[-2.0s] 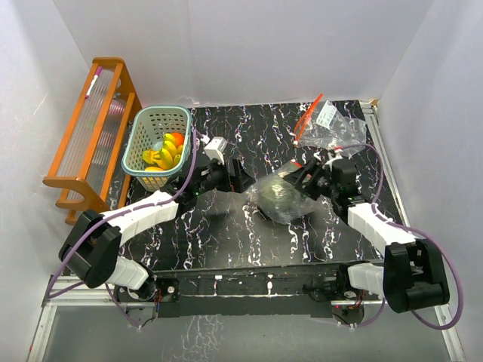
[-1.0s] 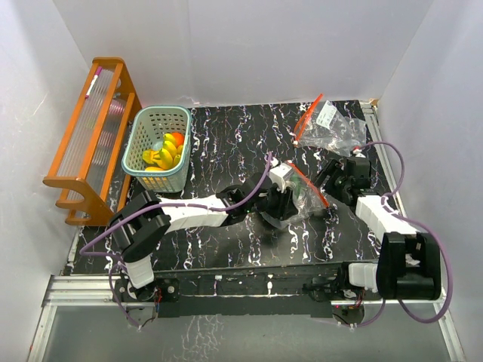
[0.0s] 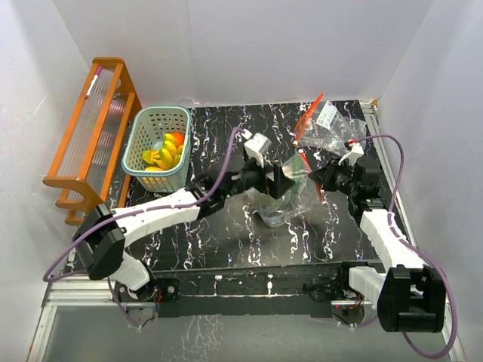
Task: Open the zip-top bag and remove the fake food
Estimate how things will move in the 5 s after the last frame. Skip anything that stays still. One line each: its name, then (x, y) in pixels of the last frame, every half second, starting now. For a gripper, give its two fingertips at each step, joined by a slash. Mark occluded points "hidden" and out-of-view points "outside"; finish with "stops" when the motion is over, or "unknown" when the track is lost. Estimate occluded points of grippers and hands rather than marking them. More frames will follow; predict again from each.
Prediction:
clear zip-top bag with fake food: (287, 192) (292, 185) (283, 198) (285, 198) (279, 195) (283, 202) (286, 195) (280, 189) (277, 208) (275, 216) (275, 216)
round green fake melon: (275, 202) (284, 196) (278, 211) (281, 210) (273, 205) (278, 215) (282, 206) (275, 196) (271, 213) (269, 220) (269, 220)
robot's left gripper: (273, 168)/(294, 181) (251, 152)/(269, 161) (256, 158)/(261, 169) (257, 167)/(257, 172) (260, 162)/(259, 163) (261, 160)/(260, 169) (268, 168)/(268, 170) (269, 167)/(268, 168) (269, 186)/(269, 187) stops
robot's right gripper: (310, 173)/(311, 174) (301, 168)/(302, 167) (293, 176)/(293, 175) (292, 178)/(292, 177) (288, 179)/(289, 178) (289, 182)/(289, 181) (290, 178)/(290, 177) (290, 167)/(299, 159) (261, 168)/(268, 160) (247, 172)/(254, 166) (253, 166)/(262, 159)

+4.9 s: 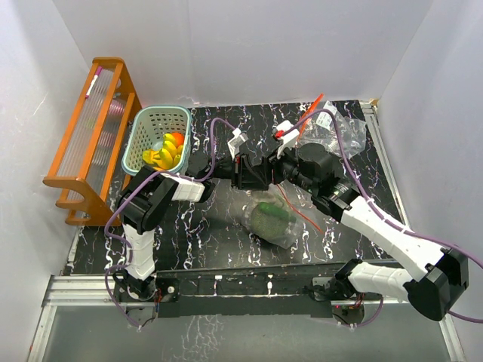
clear zip-top bag with fake food: (275, 216) (275, 216) (276, 216) (274, 213) (268, 205) (256, 197) (244, 191) (239, 192) (240, 196) stops
round green fake melon: (269, 220) (269, 220) (269, 220) (266, 216) (259, 207) (249, 199) (239, 195) (233, 197) stops
robot's left gripper: (269, 187)/(269, 188) (269, 187)/(269, 188) (269, 187)/(269, 188) (265, 180)/(265, 181) (263, 173)/(262, 173) (261, 166)/(260, 166) (257, 158)/(257, 158) (250, 165)/(249, 168) (257, 162)/(254, 173) (273, 173)/(271, 181) (272, 170)/(272, 171)
robot's right gripper: (253, 166)/(263, 159) (252, 171)/(258, 166) (256, 169)/(258, 167) (258, 169)/(260, 168) (261, 168)/(264, 167) (264, 169)/(267, 167) (263, 164)/(266, 162) (262, 176)/(264, 175) (260, 179)/(262, 178) (262, 179)/(264, 178) (265, 180)/(267, 179)

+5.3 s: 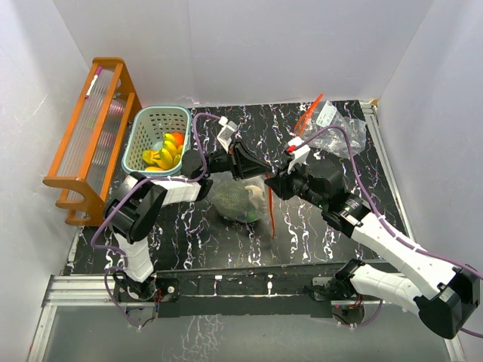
clear zip-top bag with fake food: (241, 198) (248, 189) (250, 178) (249, 168) (249, 170) (251, 173) stops
round green fake melon: (232, 200) (242, 193) (247, 184) (244, 176) stops
robot's left gripper: (273, 168)/(272, 169) (275, 155)/(275, 156) (256, 132)/(256, 132) (248, 114)/(249, 115) (250, 139)/(250, 139) (258, 140)/(258, 140) (264, 141)/(264, 142) stops
robot's right gripper: (265, 180)/(267, 178) (269, 185)/(271, 183) (273, 191)/(276, 190) (278, 200)/(281, 198) (275, 189)/(291, 184) (283, 176)/(291, 174) (283, 178)/(289, 176) (283, 182)/(289, 180) (284, 181)/(291, 179) (284, 181)/(291, 179) (275, 176)/(287, 172)

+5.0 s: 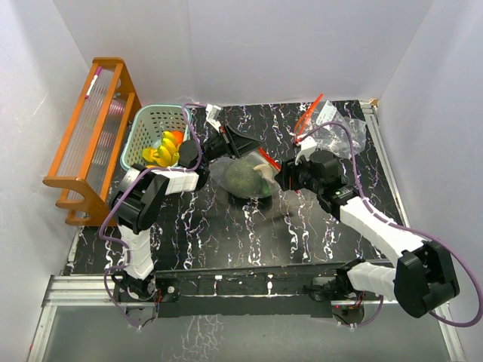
clear zip-top bag with fake food: (248, 175) (249, 175) (250, 175) (250, 175) (249, 176) (274, 180) (292, 179) (285, 174) (279, 176) (273, 178) (269, 182)
round green fake melon: (244, 178) (244, 178) (244, 178) (244, 178) (242, 179) (270, 187) (290, 190) (285, 186) (279, 187) (271, 190) (267, 192)
robot's left gripper: (265, 142)/(265, 142) (265, 142)/(265, 143) (266, 142)/(266, 143) (266, 142)/(266, 143) (266, 142)/(266, 143) (277, 144)/(276, 145) (278, 142)/(278, 148) (259, 144)/(272, 153) (248, 160)/(270, 172) (259, 170)/(262, 171) (262, 171)/(263, 171)
robot's right gripper: (275, 176)/(287, 172) (284, 164)/(297, 159) (286, 167)/(299, 164) (284, 174)/(297, 170) (278, 175)/(290, 171) (279, 164)/(280, 163) (290, 154)/(292, 153) (295, 150)/(296, 150) (270, 161)/(272, 161) stops

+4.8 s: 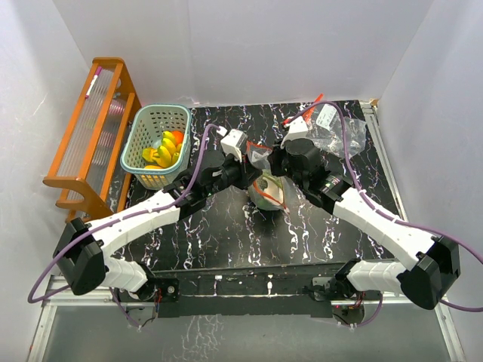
clear zip-top bag with fake food: (269, 179) (268, 186) (269, 186) (269, 188) (269, 189) (269, 191) (270, 190) (271, 189) (272, 188) stops
round green fake melon: (266, 192) (267, 194) (270, 194) (271, 194) (270, 194) (270, 194) (270, 194) (271, 193) (273, 191) (275, 187) (276, 186)
robot's left gripper: (261, 171)/(262, 171) (269, 172)/(271, 172) (263, 178)/(270, 179) (252, 188)/(270, 191) (252, 201)/(265, 205) (259, 206)/(260, 206) (259, 200)/(260, 201) (263, 195)/(275, 200) (264, 192)/(282, 198) (276, 194)/(278, 194) (274, 195)/(283, 198)
robot's right gripper: (268, 156)/(270, 156) (267, 159)/(268, 159) (272, 158)/(273, 158) (271, 159)/(273, 159) (268, 164)/(270, 164) (267, 164)/(269, 164) (269, 163)/(270, 163) (268, 163)/(270, 162) (271, 161)/(273, 161) (278, 161)/(280, 160) (276, 163)/(278, 163)

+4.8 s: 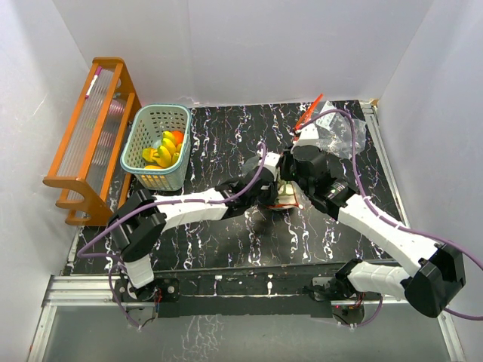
clear zip-top bag with fake food: (275, 186) (276, 187) (278, 186) (279, 185) (279, 186) (278, 187) (278, 193) (279, 197) stops
round green fake melon: (275, 187) (278, 184) (280, 183) (281, 183) (280, 183) (280, 184) (283, 190) (287, 199) (289, 204) stops
robot's left gripper: (277, 194)/(278, 195) (272, 194)/(292, 202) (282, 194)/(284, 195) (275, 197)/(276, 198) (266, 192)/(268, 192) (273, 196)/(279, 198) (257, 187)/(266, 187) (259, 183)/(274, 183) (257, 197)/(270, 197) (264, 205)/(268, 203) (270, 198)/(271, 197)
robot's right gripper: (278, 161)/(280, 161) (274, 166)/(276, 166) (277, 172)/(278, 172) (287, 169)/(289, 170) (291, 169)/(293, 169) (279, 174)/(280, 173) (279, 179)/(281, 179) (270, 170)/(271, 170) stops

